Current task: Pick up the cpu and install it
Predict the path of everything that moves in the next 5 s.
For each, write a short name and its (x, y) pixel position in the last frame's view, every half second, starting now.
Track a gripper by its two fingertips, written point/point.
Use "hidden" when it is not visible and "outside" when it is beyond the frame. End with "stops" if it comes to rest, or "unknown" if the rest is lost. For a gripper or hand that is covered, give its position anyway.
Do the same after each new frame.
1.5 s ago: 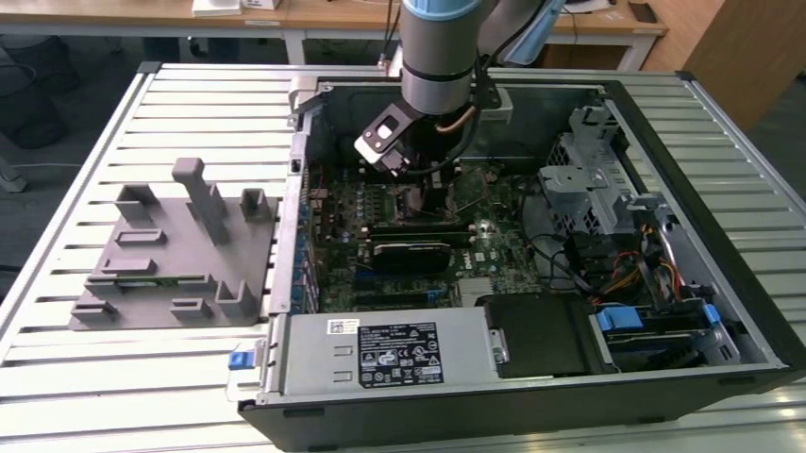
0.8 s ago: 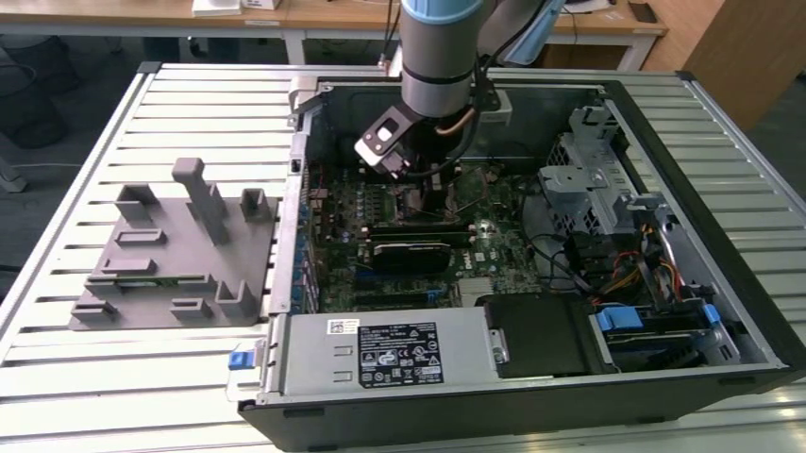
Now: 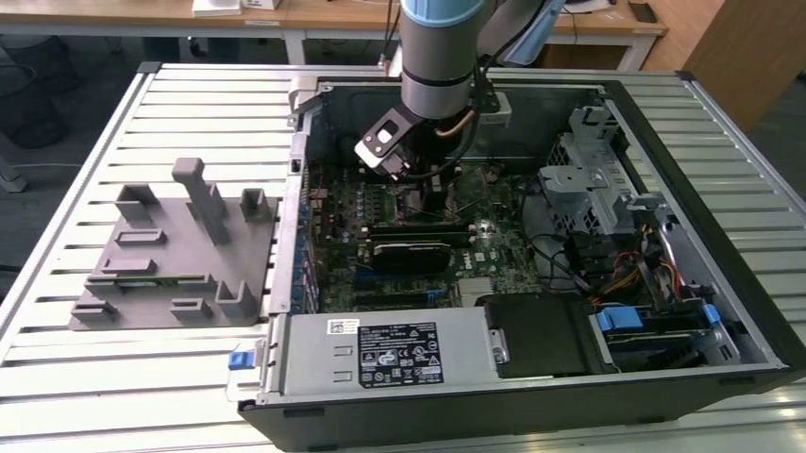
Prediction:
gripper: (426, 219)/(422, 196) (426, 219)/(423, 196) (426, 219)/(423, 196) (426, 220)/(422, 194) (426, 220)/(422, 194) (427, 218)/(422, 192) (426, 213)/(423, 194) (426, 206)/(424, 198) (425, 201)/(425, 200) stops

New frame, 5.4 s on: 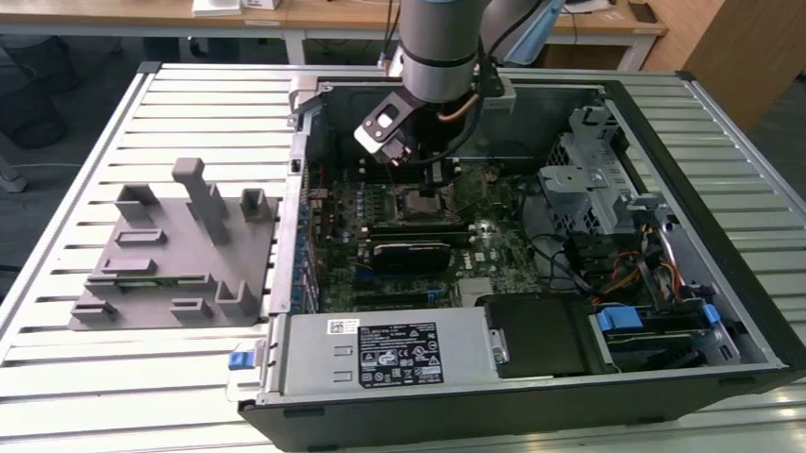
gripper: (426, 198)/(425, 198) (426, 196)/(426, 196) (426, 194)/(426, 194) (427, 190)/(427, 190) (428, 183)/(428, 182) (428, 183)/(428, 183) (429, 187)/(429, 187) (439, 187)/(439, 187) (445, 184)/(445, 183) (453, 182)/(453, 182) (466, 182)/(466, 182)

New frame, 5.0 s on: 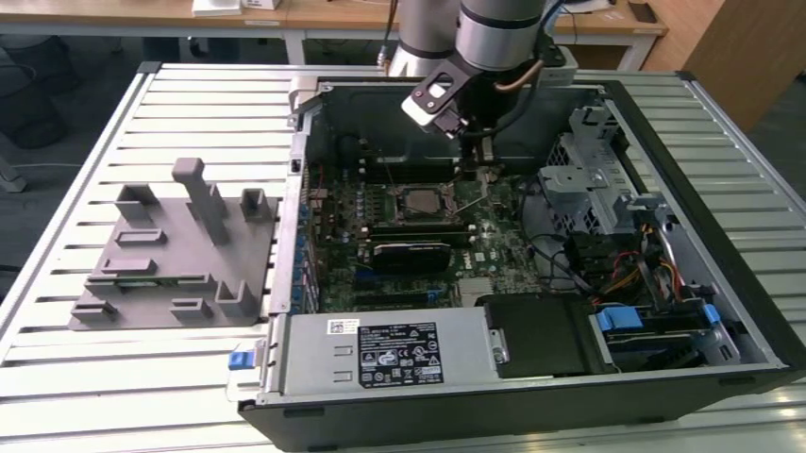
gripper: (466, 182)/(466, 182) (475, 182)/(475, 182) (478, 182)/(478, 182) (484, 181)/(484, 181) (489, 179)/(488, 178) (494, 178)/(494, 177) (497, 178)/(497, 178) (496, 181)/(496, 181) (495, 184)/(495, 183) (491, 184)/(490, 183) (484, 183)/(484, 183)

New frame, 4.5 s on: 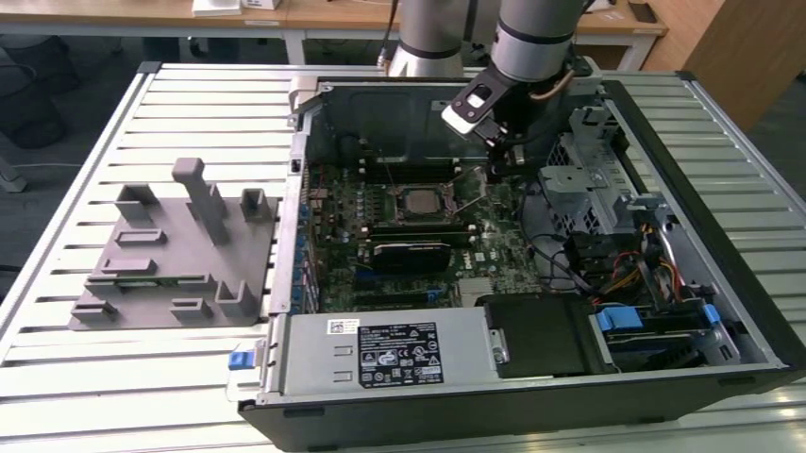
metal CPU socket retention frame: (469, 186) (465, 185) (462, 184) (459, 183) (456, 182) (452, 181) (443, 182) (430, 196) (424, 201) stops
gripper: (491, 184)/(490, 183) (484, 183)/(484, 183) (480, 183)/(480, 183) (476, 182)/(476, 182) (471, 182)/(471, 182) (462, 183)/(462, 182) (455, 183)/(455, 183) (449, 184)/(449, 184) (441, 186)/(441, 185) (430, 187)/(430, 187) (427, 188)/(427, 188)

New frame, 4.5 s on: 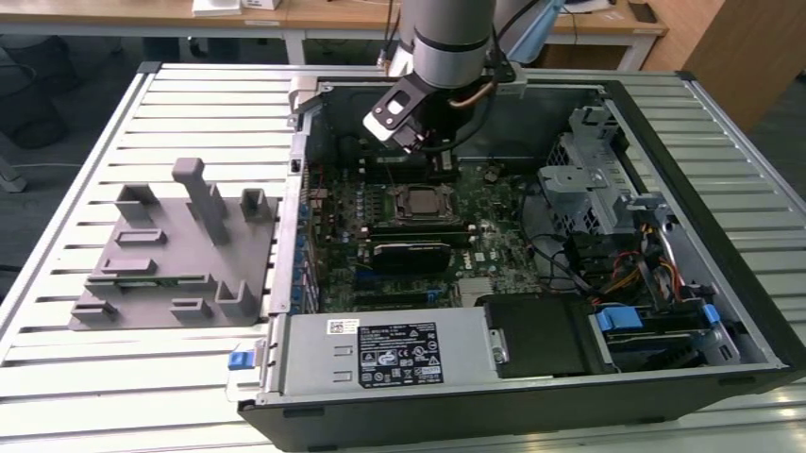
gripper: (430, 187)/(430, 187) (427, 188)/(427, 188) (420, 190)/(420, 190) (411, 193)/(411, 192) (408, 196)/(408, 195) stops

